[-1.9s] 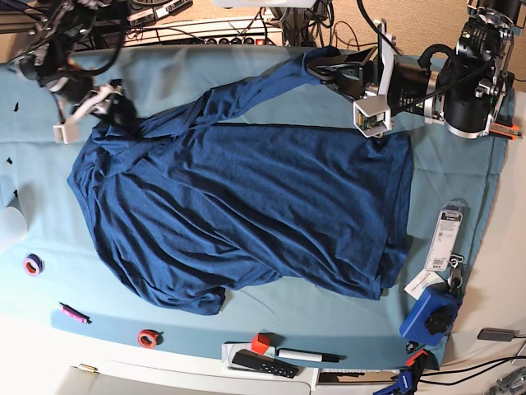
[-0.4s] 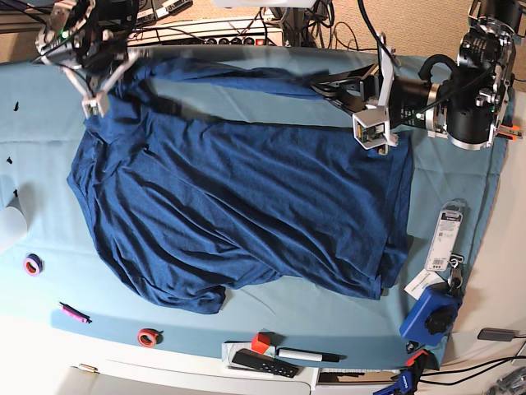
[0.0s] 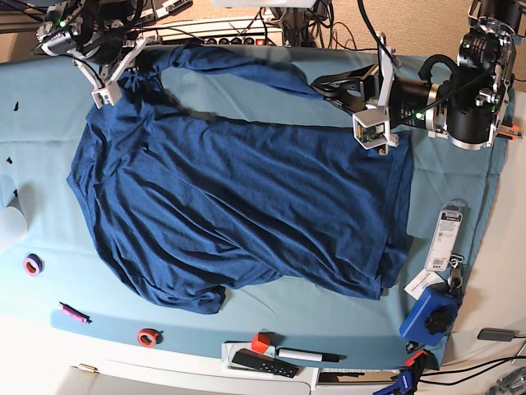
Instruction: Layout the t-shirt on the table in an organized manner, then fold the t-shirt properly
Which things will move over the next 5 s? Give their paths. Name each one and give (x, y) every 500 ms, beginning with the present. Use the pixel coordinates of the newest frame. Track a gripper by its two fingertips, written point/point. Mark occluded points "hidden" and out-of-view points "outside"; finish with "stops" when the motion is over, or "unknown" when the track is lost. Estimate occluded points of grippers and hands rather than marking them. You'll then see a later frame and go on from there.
robot's left gripper: (317, 92)/(317, 90) (317, 92)/(317, 90) (325, 99)/(325, 96) (371, 161)/(370, 159) (367, 162)/(366, 160) (367, 162)/(366, 160) (368, 163)/(367, 161) (439, 200)/(438, 198) (445, 152)/(444, 151) (437, 140)/(435, 138) (421, 153)/(419, 151)
robot's right gripper: (149, 56)/(146, 56) (172, 51)/(170, 52) (188, 58)/(186, 59) (126, 60)/(112, 62) (140, 87)/(132, 82) (136, 82)/(136, 82) (130, 103)/(129, 103) (119, 92)/(119, 92) (88, 76)/(88, 75) (89, 83)/(88, 83) (176, 91)/(163, 90)

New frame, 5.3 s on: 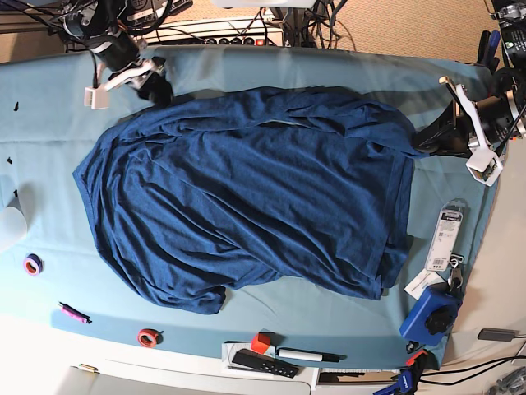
blue t-shirt: (247, 193) (247, 192) (247, 192) (245, 191) (242, 189) (242, 188) (242, 188) (242, 187) (239, 185) (235, 187) (236, 197)
robot's left gripper: (420, 152)/(419, 151) (420, 152)/(419, 151) (420, 152)/(419, 151) (421, 159)/(420, 157) (422, 158)/(421, 157) (422, 158)/(421, 157) (422, 158)/(421, 157) (422, 158)/(421, 157) (423, 157)/(422, 156) (423, 157)/(421, 156) (405, 186)/(404, 185)
robot's right gripper: (173, 99)/(161, 96) (177, 116)/(167, 111) (176, 106)/(175, 106) (148, 91)/(147, 90) (132, 73)/(131, 73) (113, 84)/(96, 77) (137, 89)/(128, 79) (153, 78)/(153, 78) (118, 78)/(117, 77) (98, 81)/(97, 81) (91, 120)/(90, 120)

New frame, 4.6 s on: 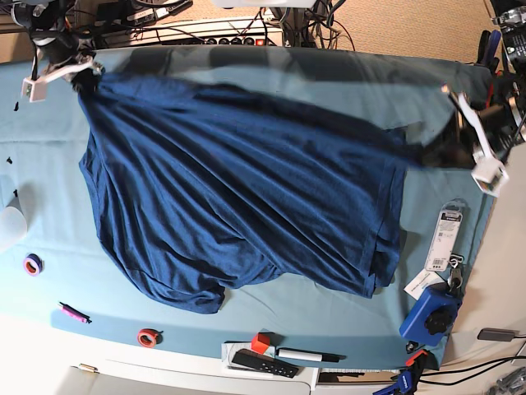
blue t-shirt: (233, 188) (238, 200) (239, 205) stops
robot's left gripper: (426, 174)/(424, 173) (384, 176)/(382, 174) (393, 190)/(391, 189) (398, 190)/(396, 189) (403, 190)/(401, 189) (411, 196)/(397, 185) (406, 197)/(391, 186) (405, 197)/(391, 186) (403, 197)/(389, 186) (403, 199)/(388, 190) (422, 162)/(408, 158)
robot's right gripper: (95, 91)/(94, 91) (97, 127)/(95, 127) (91, 141)/(89, 141) (106, 142)/(105, 141) (110, 143)/(109, 142) (105, 147)/(91, 142) (99, 150)/(83, 142) (96, 131)/(87, 119) (110, 142)/(106, 128) (112, 136)/(111, 134) (111, 137)/(110, 136)

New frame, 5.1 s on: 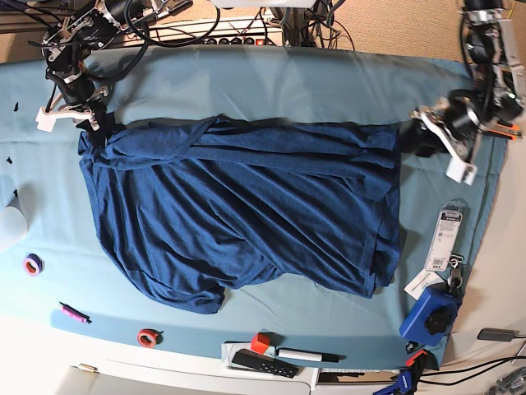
blue t-shirt: (239, 204) (239, 204) (239, 204) (239, 204) (239, 203) (238, 198) (240, 187) (241, 176) (242, 170) (242, 181) (244, 186)
robot's left gripper: (415, 155)/(398, 152) (398, 149)/(382, 148) (399, 149)/(383, 149) (364, 146)/(348, 143) (377, 148)/(376, 148) (395, 129)/(394, 129) (415, 109)/(414, 109) (420, 95)/(419, 95) (419, 92)/(419, 92) (426, 131)/(425, 130) (407, 157)/(406, 157)
robot's right gripper: (112, 137)/(112, 135) (113, 138)/(112, 136) (113, 138)/(113, 136) (114, 138)/(113, 136) (108, 135)/(107, 134) (103, 125)/(102, 124) (98, 107)/(97, 106) (83, 99)/(82, 98) (85, 88)/(84, 87) (79, 126)/(78, 125) (106, 129)/(104, 129)

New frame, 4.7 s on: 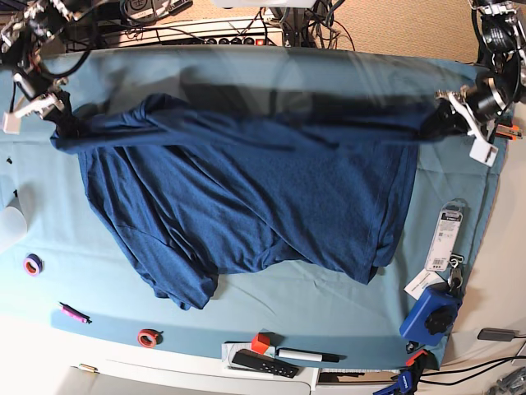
robot's left gripper: (429, 143)/(428, 143) (402, 163)/(401, 162) (411, 169)/(391, 161) (385, 206)/(368, 192) (251, 131)/(241, 109) (170, 103)/(165, 77) (169, 107)/(163, 85) (151, 97)/(151, 96) (143, 154)/(143, 153) (172, 187)/(171, 186) (214, 248)/(196, 228)
robot's right gripper: (83, 132)/(82, 131) (107, 133)/(105, 133) (109, 137)/(99, 133) stops

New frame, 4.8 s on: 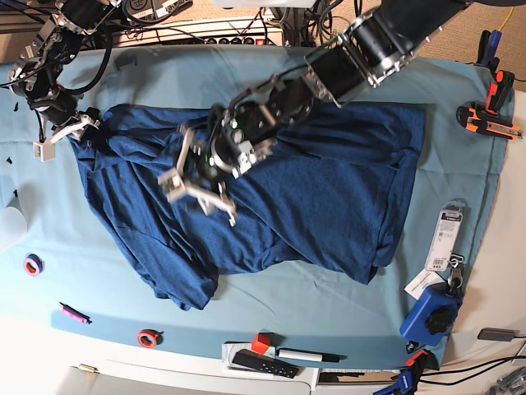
robot's left gripper: (189, 223)/(175, 201) (208, 227)/(191, 206) (199, 221)/(184, 198) (199, 218)/(184, 195) (198, 218)/(183, 195) (198, 218)/(183, 195) (202, 215)/(187, 192) (276, 256)/(254, 240) (410, 187)/(394, 181) (443, 137)/(426, 134) (423, 137)/(408, 137)
robot's right gripper: (109, 137)/(99, 134) (84, 140)/(76, 136) (59, 125)/(54, 115) (85, 149)/(82, 139) (90, 148)/(86, 139) (90, 148)/(83, 139) (110, 148)/(107, 147) (104, 145)/(102, 144) stops

